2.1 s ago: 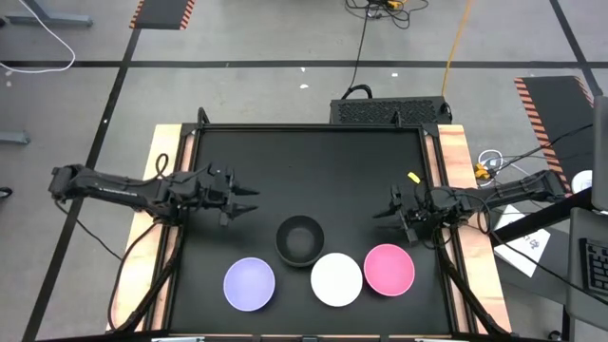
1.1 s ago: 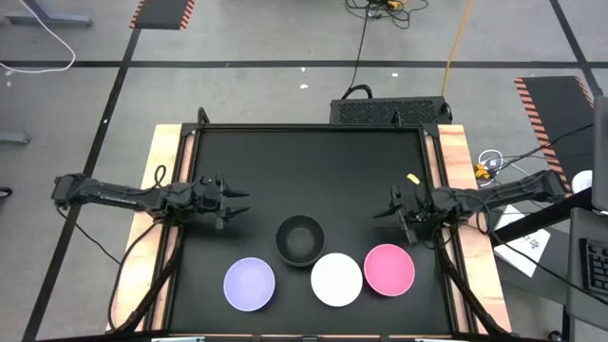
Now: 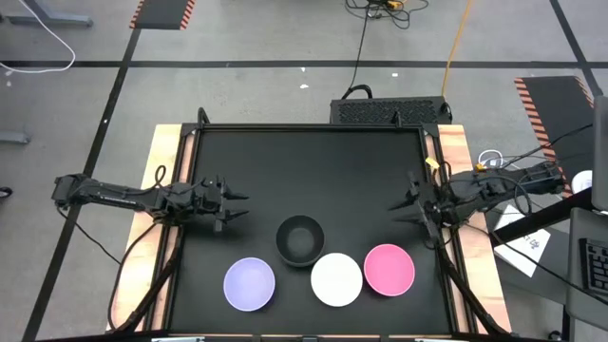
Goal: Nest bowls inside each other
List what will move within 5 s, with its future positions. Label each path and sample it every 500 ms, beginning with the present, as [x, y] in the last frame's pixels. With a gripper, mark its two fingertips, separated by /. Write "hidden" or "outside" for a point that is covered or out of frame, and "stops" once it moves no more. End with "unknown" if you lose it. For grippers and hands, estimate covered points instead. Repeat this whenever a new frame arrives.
pink bowl: [389, 270] [389, 270] [389, 270] [389, 270] [389, 270] [389, 270] [389, 269] [384, 261] [369, 244] [363, 226] [359, 212]
right gripper: [388, 209]/[391, 220] [386, 217]/[392, 228] [385, 224]/[393, 236] [384, 232]/[394, 244] [377, 237]/[385, 247] [371, 241]/[378, 250] [374, 244]/[376, 248] [373, 235]/[376, 238] [369, 216]/[371, 219] [368, 198]/[370, 201] [366, 184]/[367, 188]

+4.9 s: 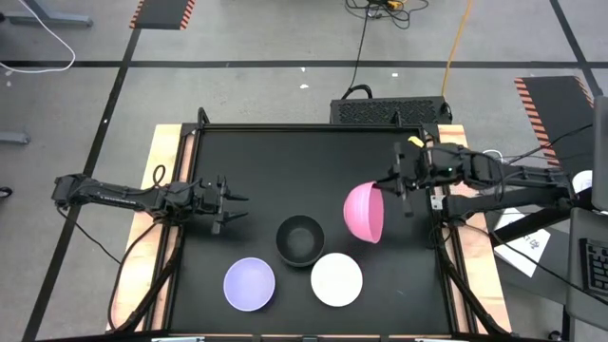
pink bowl: [363, 212] [345, 214] [327, 216] [316, 223] [308, 225] [305, 234] [310, 232] [316, 229] [322, 227] [325, 227] [325, 231]
black bowl: [299, 240] [299, 240] [299, 240] [299, 240] [299, 240] [299, 240] [307, 238] [316, 235] [322, 232] [325, 233] [325, 237]
right gripper: [371, 183]/[371, 187] [347, 187]/[348, 190] [323, 190]/[325, 193] [309, 198]/[311, 201] [300, 201]/[302, 205] [295, 210]/[297, 214] [302, 208]/[304, 212] [312, 205]/[313, 209] [318, 202]/[319, 206] [321, 202]/[322, 206] [322, 206]/[323, 210]

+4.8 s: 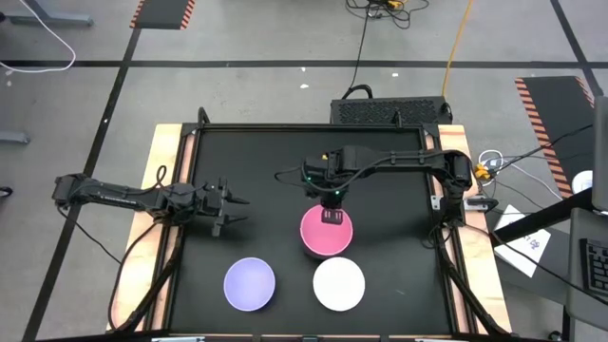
pink bowl: [326, 230] [325, 234] [325, 227] [323, 218] [321, 210] [322, 208] stops
black bowl: [326, 236] [325, 239] [325, 233] [323, 223] [321, 216] [322, 214] stops
right gripper: [322, 204]/[323, 208] [321, 209]/[322, 213] [321, 202]/[322, 206] [320, 193]/[321, 197] [320, 187]/[321, 190] [321, 185]/[322, 188] [323, 184]/[324, 188] [324, 183]/[325, 188] [323, 181]/[325, 189] [321, 181]/[325, 189] [324, 186]/[329, 194]

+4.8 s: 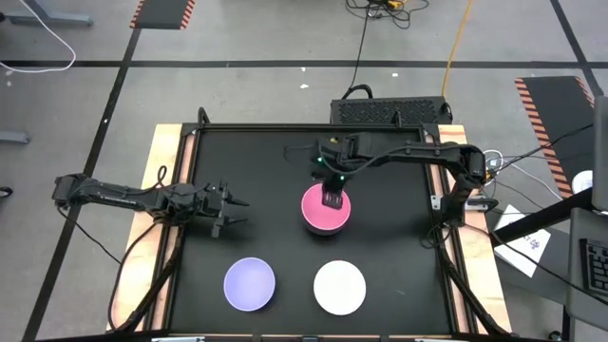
right gripper: [320, 182]/[325, 191] [331, 192]/[334, 200] [342, 201]/[344, 208] [353, 205]/[355, 211] [364, 204]/[366, 210] [371, 204]/[373, 210] [374, 205]/[376, 211] [377, 202]/[379, 208] stops

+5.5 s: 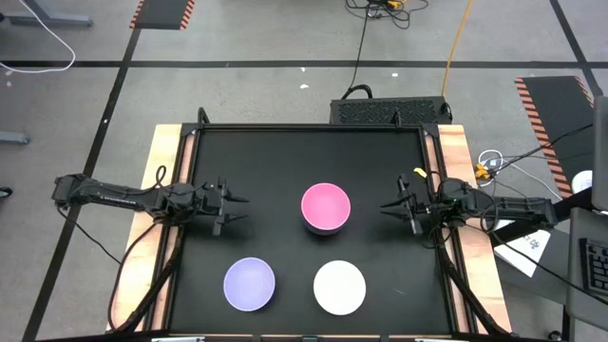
left gripper: [250, 201]/[249, 216] [250, 203]/[248, 218] [246, 195]/[245, 211] [252, 207]/[245, 222] [257, 219]/[245, 232] [263, 232]/[245, 243] [260, 240]/[251, 260] [257, 248]/[253, 270] [255, 249]/[251, 270] [254, 249]/[249, 268] [252, 255]/[249, 263]

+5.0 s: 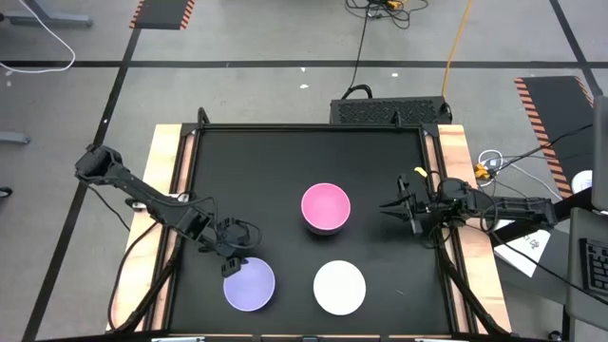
purple bowl: [249, 284] [249, 284] [246, 282] [247, 281] [244, 273] [240, 263] [241, 246] [246, 241] [247, 236] [245, 231] [244, 228]
left gripper: [252, 255]/[249, 263] [254, 261]/[252, 267] [254, 260]/[252, 264] [257, 260]/[255, 262] [252, 249]/[250, 252] [246, 236]/[243, 240] [244, 218]/[241, 222] [246, 214]/[243, 218] [245, 209]/[242, 213] [241, 205]/[239, 209] [239, 202]/[237, 207]

